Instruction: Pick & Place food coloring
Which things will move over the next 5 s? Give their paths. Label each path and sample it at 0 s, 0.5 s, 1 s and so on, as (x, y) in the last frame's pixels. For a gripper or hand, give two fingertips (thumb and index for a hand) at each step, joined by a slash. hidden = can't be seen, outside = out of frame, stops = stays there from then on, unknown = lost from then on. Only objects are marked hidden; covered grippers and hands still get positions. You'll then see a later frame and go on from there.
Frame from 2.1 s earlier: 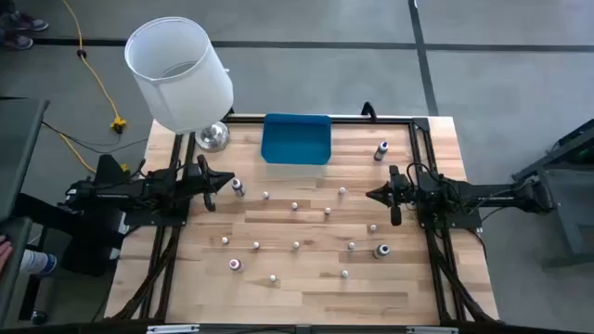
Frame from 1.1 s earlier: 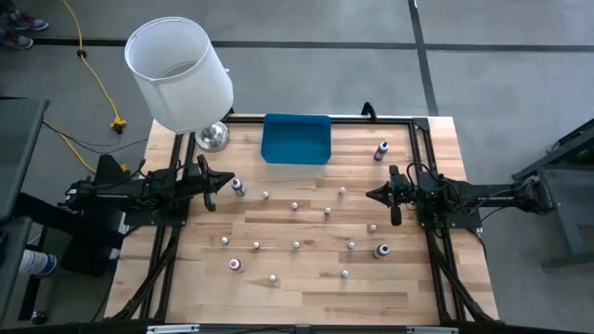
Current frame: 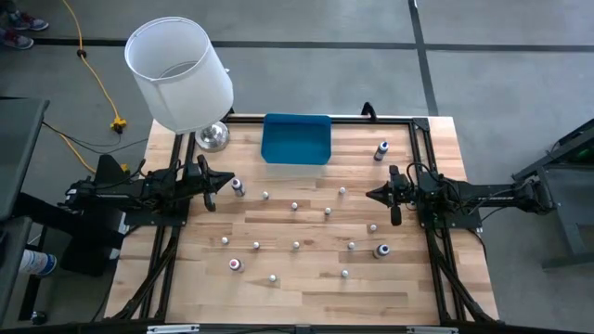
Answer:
robot's right gripper: (365, 195)/(365, 195) (365, 195)/(365, 195) (365, 195)/(365, 195) (365, 195)/(365, 195) (365, 195)/(365, 195) (365, 195)/(365, 195) (365, 195)/(365, 195) (370, 181)/(370, 181) (369, 175)/(369, 175) (395, 201)/(395, 201) (406, 234)/(406, 234)

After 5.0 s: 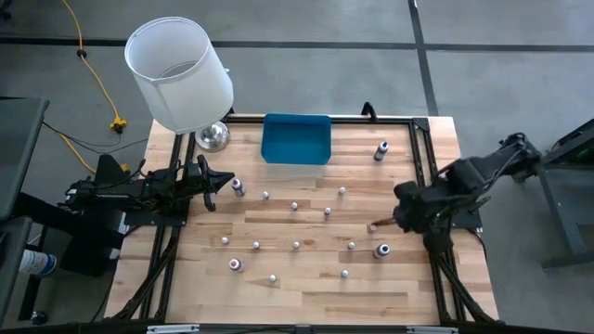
large food coloring bottle with white cap: (381, 251) (381, 251) (381, 251) (381, 251) (381, 251) (381, 251) (372, 243) (351, 199) (340, 152) hidden hidden
robot's right gripper: (406, 234)/(406, 234) (397, 254)/(394, 245) (391, 255)/(390, 241) (384, 259)/(383, 246) (383, 255)/(383, 245) (383, 254)/(383, 246) (378, 248)/(376, 240) (354, 199)/(352, 191) (336, 150)/(337, 141) (315, 134)/(317, 127) (316, 142)/(319, 136)

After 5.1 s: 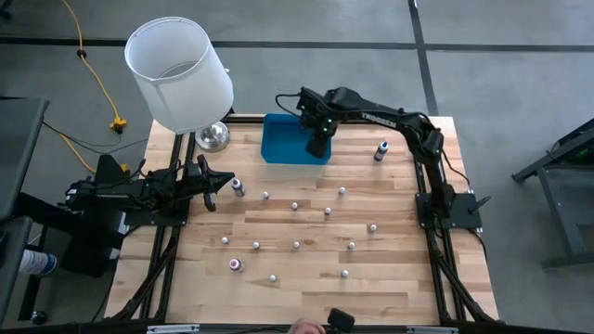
hand on the left: (311, 332)/(325, 331) (310, 332)/(324, 329) (311, 332)/(325, 328) (319, 332)/(335, 330) (327, 332)/(344, 331) outside outside outside outside outside (405, 332)/(425, 326)
robot's right gripper: (318, 144)/(320, 138) (318, 152)/(320, 146) (318, 152)/(320, 146) (317, 151)/(321, 142) (331, 133)/(335, 123) (368, 141)/(372, 131) (383, 167)/(390, 160) (387, 168)/(395, 162) (388, 162)/(396, 156) (383, 155)/(391, 148) (380, 151)/(390, 143)

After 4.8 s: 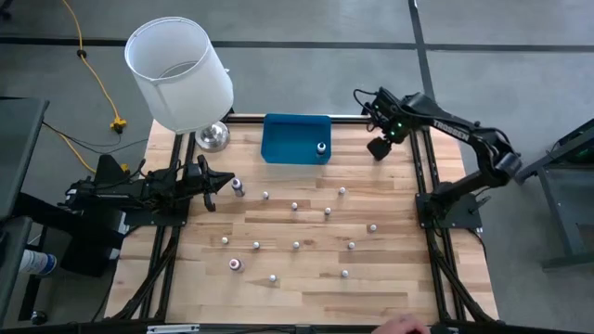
large food coloring bottle with white cap: (381, 151) (381, 151) (381, 151) (381, 151) (381, 151) (382, 151) (382, 153) (375, 134) (353, 109) hidden hidden
hand on the left: (408, 332)/(429, 330) (401, 332)/(420, 319) (401, 332)/(416, 312) (402, 331)/(414, 309) (402, 331)/(414, 309) (401, 331)/(414, 311) (397, 332)/(418, 321) (413, 332)/(434, 329) (404, 332)/(426, 331) (321, 332)/(352, 316) (310, 332)/(324, 311)
robot's right gripper: (381, 150)/(391, 142) (379, 151)/(390, 143) (377, 150)/(388, 143) (379, 149)/(388, 142) (381, 150)/(390, 144) (384, 149)/(389, 146) (383, 152)/(388, 148) (377, 133)/(382, 130) (354, 109)/(358, 105) (329, 119)/(333, 115) (323, 129)/(326, 124)

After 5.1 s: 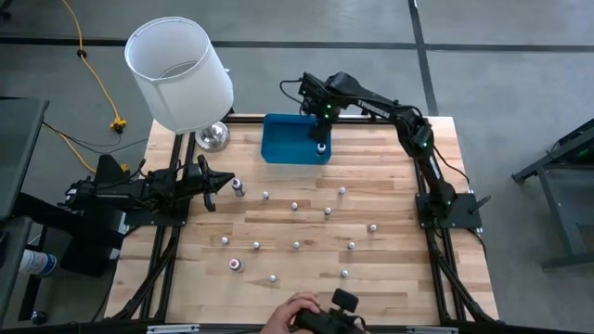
hand on the left: (308, 332)/(318, 310) (304, 330)/(311, 307) (303, 329)/(309, 306) (303, 329)/(309, 306) (305, 329)/(311, 305) (308, 328)/(314, 305) (309, 330)/(320, 308) (304, 332)/(329, 317) outside outside outside
hand on the right: outside (351, 332)/(354, 320) (350, 332)/(352, 317) (350, 332)/(350, 317) (351, 332)/(353, 317) (355, 332)/(355, 315) (359, 332)/(359, 314) (363, 332)/(365, 319) outside outside outside
robot's right gripper: (323, 131)/(326, 126) (323, 137)/(325, 132) (323, 139)/(324, 134) (322, 140)/(322, 135) (324, 141)/(325, 136) (324, 141)/(326, 134) (324, 132)/(326, 125) (329, 128)/(332, 120) (353, 154)/(355, 145) (384, 186)/(384, 177) (397, 212)/(395, 203)

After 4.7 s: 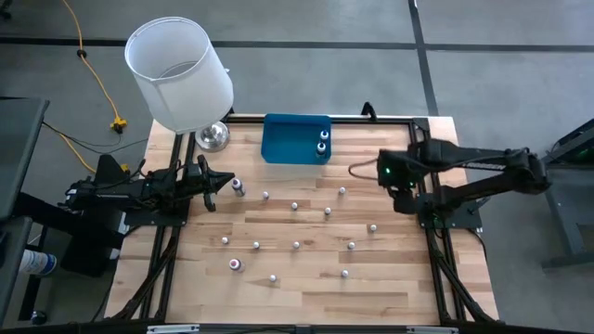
robot's right gripper: (393, 198)/(392, 188) (390, 221)/(388, 212) (381, 229)/(380, 219) (372, 234)/(373, 221) (371, 233)/(373, 221) (372, 233)/(376, 221) (372, 232)/(377, 222) (370, 230)/(379, 223) (369, 230)/(380, 225) stops

